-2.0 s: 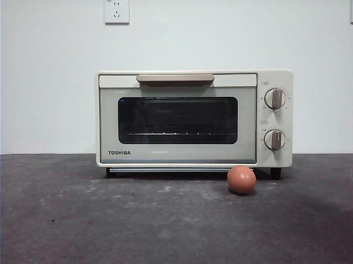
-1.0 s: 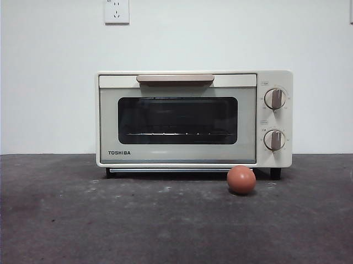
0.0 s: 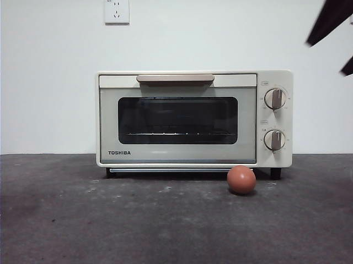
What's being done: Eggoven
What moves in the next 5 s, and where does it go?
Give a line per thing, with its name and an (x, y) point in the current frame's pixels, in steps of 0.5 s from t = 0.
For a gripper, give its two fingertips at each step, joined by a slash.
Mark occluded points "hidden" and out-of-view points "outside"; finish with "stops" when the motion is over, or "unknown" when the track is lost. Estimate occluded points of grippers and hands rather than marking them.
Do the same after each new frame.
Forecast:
brown egg: (242, 180) (242, 180) (242, 180) (242, 180) (245, 165) (264, 75) (298, 12) (311, 2) (316, 0) (319, 0) (319, 0)
toaster oven door: (178, 119) (178, 119) (178, 119) (178, 119) (178, 119) (178, 119) (178, 119) (178, 119) (178, 119) (178, 119) (177, 130)
left gripper: outside outside outside outside outside (50, 26)/(53, 22) (120, 35)/(123, 31) (149, 63)/(151, 60) (159, 74)/(161, 71) (165, 76)/(167, 73) (194, 85)/(197, 82)
right gripper: (308, 44)/(342, 74) (239, 133)/(276, 143) (223, 172)/(259, 176) (222, 187)/(257, 188) (227, 173)/(258, 172) (241, 81)/(275, 86) (272, 18)/(299, 31) (284, 3)/(311, 15) (289, 0)/(314, 10) (292, 0)/(318, 9) (292, 0)/(319, 9)

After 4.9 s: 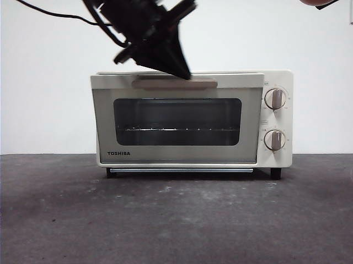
brown egg: (319, 0) (317, 1) (273, 40) (236, 83) (221, 118) (220, 127) stops
toaster oven door: (178, 118) (174, 178) (175, 176) stops
left gripper: (188, 79)/(191, 76) (215, 107)/(220, 103) (131, 48)/(136, 43) (63, 24)/(67, 19) (39, 39)/(44, 33) (40, 36)/(44, 30) (40, 36)/(44, 30) (41, 39)/(45, 33) (48, 59)/(52, 53) (64, 143)/(67, 138) (80, 187)/(83, 182)
right gripper: (292, 0)/(319, 9) (290, 1)/(317, 9) (249, 42)/(276, 52) (216, 87)/(244, 96) (204, 122)/(231, 126) (203, 131)/(230, 133) (202, 132)/(232, 134) (204, 119)/(235, 123) (224, 46)/(252, 57) outside outside

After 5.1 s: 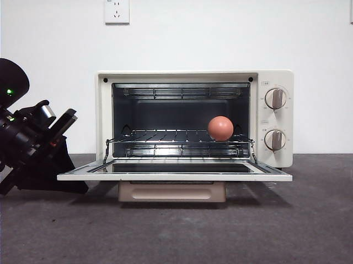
brown egg: (221, 129) (217, 117) (215, 123) stops
toaster oven door: (175, 175) (178, 120) stops
left gripper: (84, 193)/(88, 188) (105, 129)/(107, 125) (106, 98)/(108, 94) (99, 62)/(102, 58) (60, 29)/(63, 25) (38, 3)/(42, 0) (36, 1)/(40, 0) (36, 1)/(40, 0) outside outside outside

